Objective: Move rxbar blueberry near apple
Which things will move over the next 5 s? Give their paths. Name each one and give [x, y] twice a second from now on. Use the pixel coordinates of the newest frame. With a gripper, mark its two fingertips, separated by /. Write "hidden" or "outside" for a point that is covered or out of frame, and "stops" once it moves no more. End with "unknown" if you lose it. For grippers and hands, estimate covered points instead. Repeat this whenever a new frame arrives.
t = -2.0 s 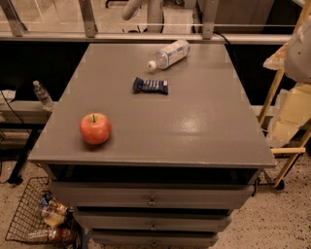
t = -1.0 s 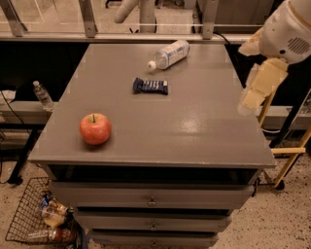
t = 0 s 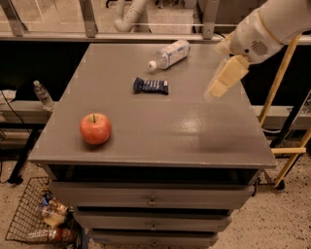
dark blue rxbar blueberry bar: [151, 86] [151, 86] [151, 86] [151, 86] [151, 86] [151, 86] [151, 86] [151, 86] [152, 86] [153, 76] [149, 74]
robot gripper with yellow fingers: [208, 97]/[216, 48] [180, 87]/[194, 45] [162, 87]/[175, 48] [150, 90]/[162, 53] [145, 95]/[157, 62] [142, 98]/[154, 67] [139, 101]/[153, 71] [141, 95]/[149, 76] [144, 90]/[147, 81] [145, 78]/[147, 67] [141, 75]/[143, 63]

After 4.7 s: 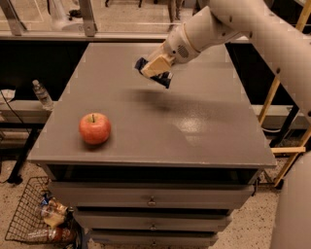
dark blue rxbar blueberry bar: [154, 73] [147, 74] [141, 75] [136, 80] [135, 91] [133, 103] [133, 111] [134, 117] [132, 119] [131, 120] [129, 122]
robot gripper with yellow fingers: [145, 73]/[147, 62] [138, 75]/[140, 63] [132, 77]/[134, 64] [128, 82]/[128, 69] [127, 95]/[125, 81] [127, 107]/[122, 93] [127, 115]/[121, 101] [127, 120]/[121, 107] [126, 123]/[120, 110] [124, 125]/[118, 111] [128, 129]/[116, 105]

